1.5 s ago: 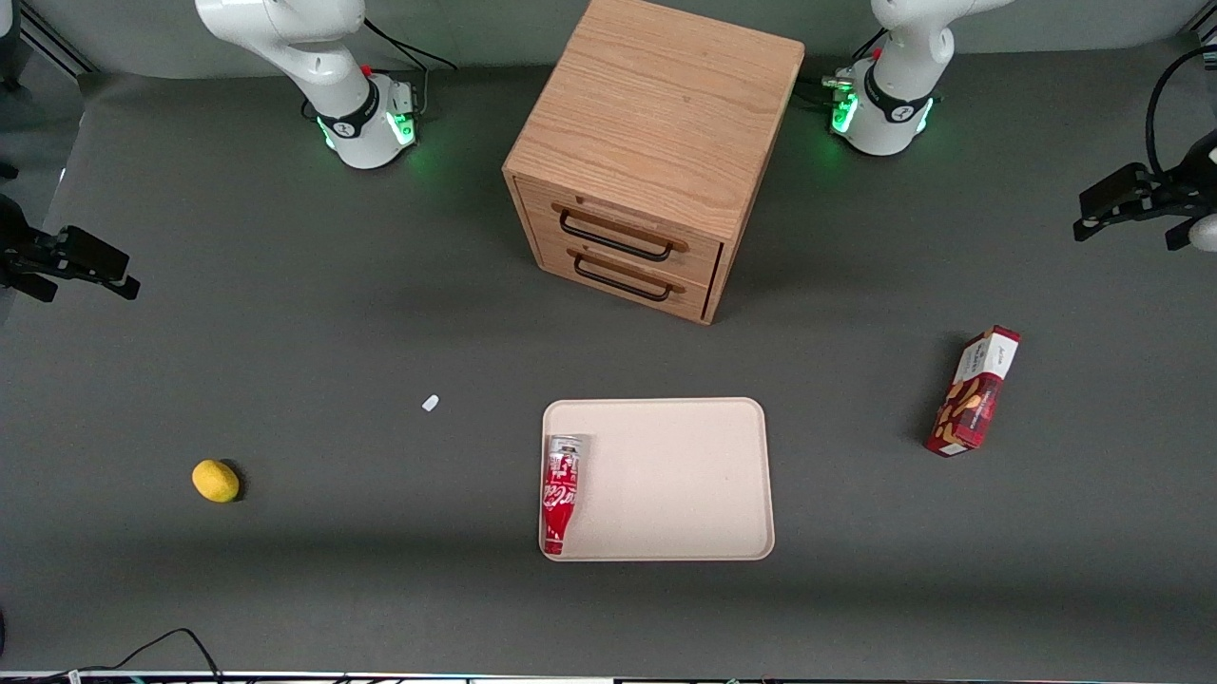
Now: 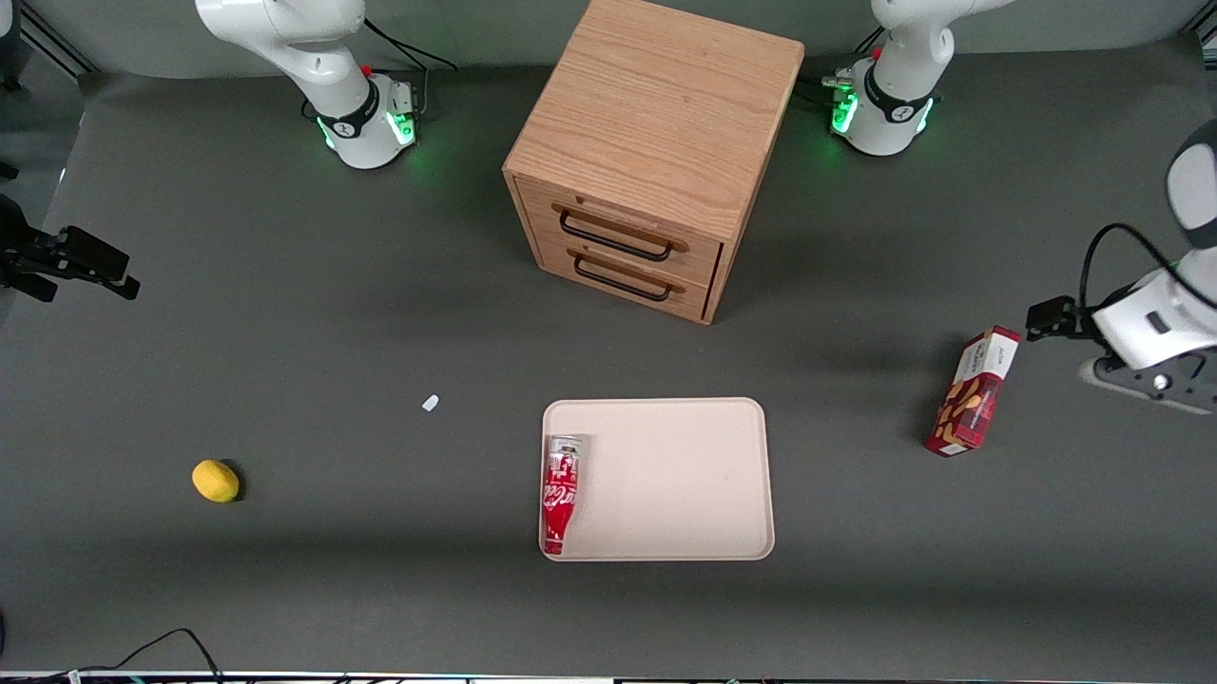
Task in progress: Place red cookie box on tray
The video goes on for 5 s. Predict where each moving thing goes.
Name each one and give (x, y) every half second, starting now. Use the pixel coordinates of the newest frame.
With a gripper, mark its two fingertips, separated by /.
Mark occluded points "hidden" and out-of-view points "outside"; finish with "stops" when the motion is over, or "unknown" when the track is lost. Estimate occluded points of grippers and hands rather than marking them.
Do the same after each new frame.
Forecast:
red cookie box: (974, 391) (974, 391) (974, 391) (974, 391) (974, 391) (986, 389) (1027, 386) (990, 386) (856, 432) (799, 452) (753, 468)
gripper: (1032, 335)/(1104, 354) (973, 364)/(1032, 388) (955, 369)/(1008, 396) (956, 377)/(1005, 401) (962, 387)/(979, 395) (975, 389)/(983, 393) (1022, 383)/(1031, 387) (984, 386)/(995, 387) (848, 432)/(857, 431) (784, 467)/(793, 466) (744, 469)/(752, 469)

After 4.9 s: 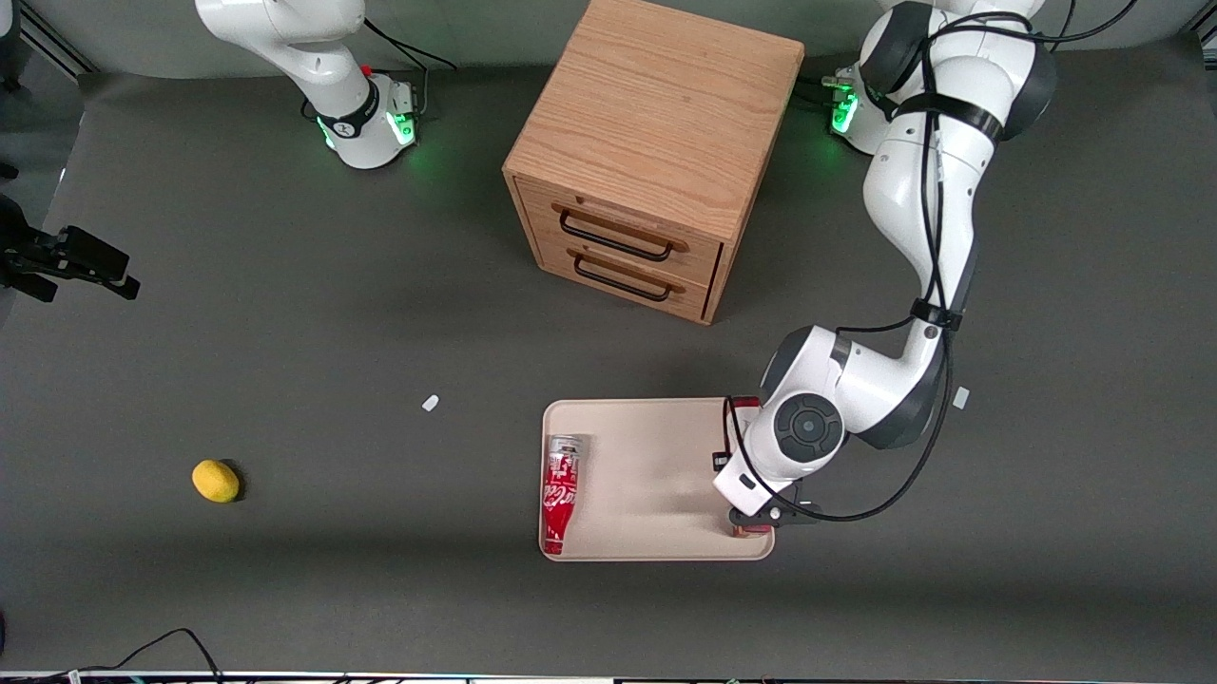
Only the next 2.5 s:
gripper: (744, 468)/(752, 468) (741, 471)/(753, 471) (722, 475)/(773, 473) (730, 483)/(787, 478) (820, 472)/(882, 461) (1018, 360)/(1091, 349)

